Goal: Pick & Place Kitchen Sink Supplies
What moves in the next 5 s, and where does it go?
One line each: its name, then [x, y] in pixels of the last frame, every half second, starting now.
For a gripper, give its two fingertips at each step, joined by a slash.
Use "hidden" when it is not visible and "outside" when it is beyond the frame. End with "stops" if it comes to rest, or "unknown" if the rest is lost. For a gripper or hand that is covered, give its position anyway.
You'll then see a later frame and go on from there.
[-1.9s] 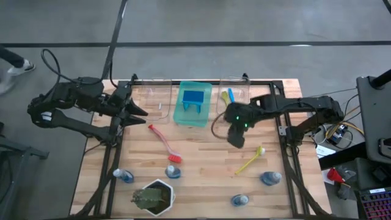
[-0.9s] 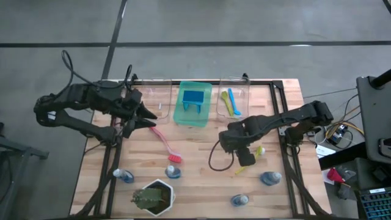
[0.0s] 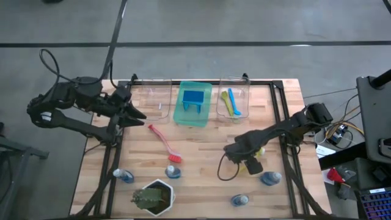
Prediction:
yellow dish brush: [251, 159] [251, 159] [251, 159] [244, 158] hidden [222, 119] [220, 102] [222, 96] [226, 93] [230, 90] [230, 95]
robot's right gripper: [247, 164]/[244, 157] [252, 165]/[248, 159] [252, 163]/[250, 160] [246, 163]/[246, 162] [234, 155]/[234, 154] [219, 130]/[220, 129] [217, 106]/[217, 105] [221, 96]/[221, 95] [224, 90]/[225, 90] [228, 93]/[229, 93] [227, 97]/[228, 96]

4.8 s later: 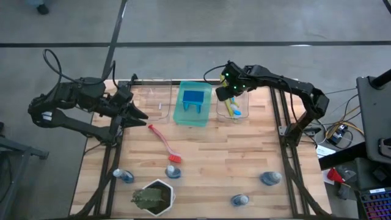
yellow dish brush: [229, 93] [233, 99] [233, 101] [233, 101] [232, 101] [229, 102] stops
robot's left gripper: [148, 118]/[147, 123] [148, 118]/[147, 124] [148, 118]/[147, 123] [148, 118]/[147, 123] [148, 118]/[147, 123] [148, 118]/[147, 124] [148, 118]/[147, 124] [145, 124]/[145, 129] [148, 130]/[148, 137] [159, 131]/[157, 138] [165, 135]/[162, 140]
robot's right gripper: [227, 95]/[227, 94] [230, 100]/[231, 100] [231, 102]/[232, 102] [231, 102]/[232, 102] [230, 102]/[231, 102] [228, 100]/[232, 100] [221, 91]/[226, 91] [210, 88]/[213, 86] [206, 85]/[209, 83] [206, 86]/[209, 84] [212, 83]/[214, 81]

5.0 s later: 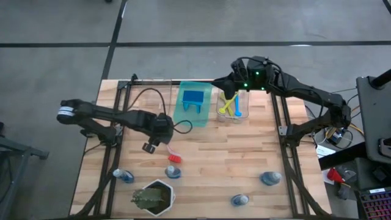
red dish brush: [166, 144] [166, 144] [166, 144] [167, 144] [168, 138] [170, 130] [173, 121] [171, 117] [168, 113] stops
robot's left gripper: [165, 135]/[162, 141] [167, 136]/[164, 142] [167, 139]/[163, 144] [164, 142]/[164, 143] [165, 137]/[164, 138] [168, 131]/[168, 132] [169, 124]/[169, 126] [170, 121]/[170, 123] [168, 118]/[168, 120] [164, 114]/[165, 116] [169, 117]/[170, 118]
robot's right gripper: [212, 83]/[214, 81] [213, 84]/[214, 82] [213, 84]/[214, 82] [213, 83]/[214, 82] [213, 83]/[214, 82] [211, 88]/[211, 86] [200, 103]/[199, 95] [188, 105]/[185, 97] [187, 104]/[184, 97] [185, 104]/[183, 97] [178, 99]/[176, 91]

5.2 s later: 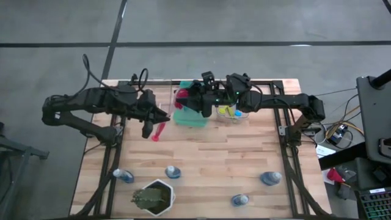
red dish brush: [170, 113] [170, 113] [169, 111] [170, 105] [181, 98] [206, 84] [226, 73] [229, 76] [231, 79] [232, 81] [233, 82]
robot's left gripper: [169, 116]/[170, 118] [169, 116]/[170, 118] [170, 113]/[170, 118] [164, 109]/[164, 116] [155, 101]/[154, 108] [155, 101]/[153, 108] stops
robot's right gripper: [177, 99]/[175, 92] [176, 98]/[175, 93] [176, 98]/[175, 94] [178, 95]/[177, 91] [183, 90]/[183, 87] [206, 72]/[209, 70] [227, 59]/[231, 59] [226, 64]/[230, 64] [230, 68]/[234, 69] [231, 71]/[235, 71] [233, 74]/[237, 75]

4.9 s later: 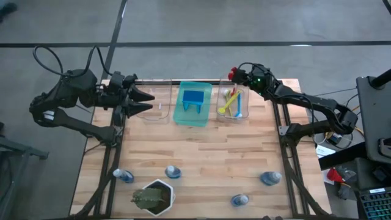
robot's left gripper: [155, 98]/[153, 105] [155, 98]/[153, 105] [155, 98]/[153, 105] [155, 99]/[153, 106] [155, 99]/[153, 106] [154, 99]/[153, 106] [155, 100]/[153, 107] [156, 100]/[154, 108] [159, 104]/[158, 110] [160, 105]/[159, 109] [163, 116]/[163, 121]
robot's right gripper: [233, 73]/[237, 74] [233, 74]/[237, 75] [233, 73]/[240, 75] [233, 60]/[241, 61] [240, 37]/[249, 35] [240, 34]/[249, 31] [229, 51]/[234, 44] [224, 69]/[225, 62] [223, 96]/[220, 87] [223, 122]/[222, 114] [226, 131]/[227, 124]

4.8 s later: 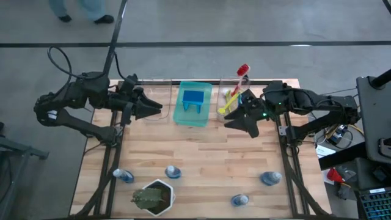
robot's left gripper: [162, 107]/[161, 111] [168, 127]/[168, 133] [172, 149]/[174, 156] [174, 159]/[176, 170] [171, 158]/[172, 170] [171, 163]/[172, 174] [171, 163]/[172, 173] [171, 167]/[171, 172] [168, 164]/[168, 169] [167, 157]/[167, 158] [180, 167]/[179, 178]

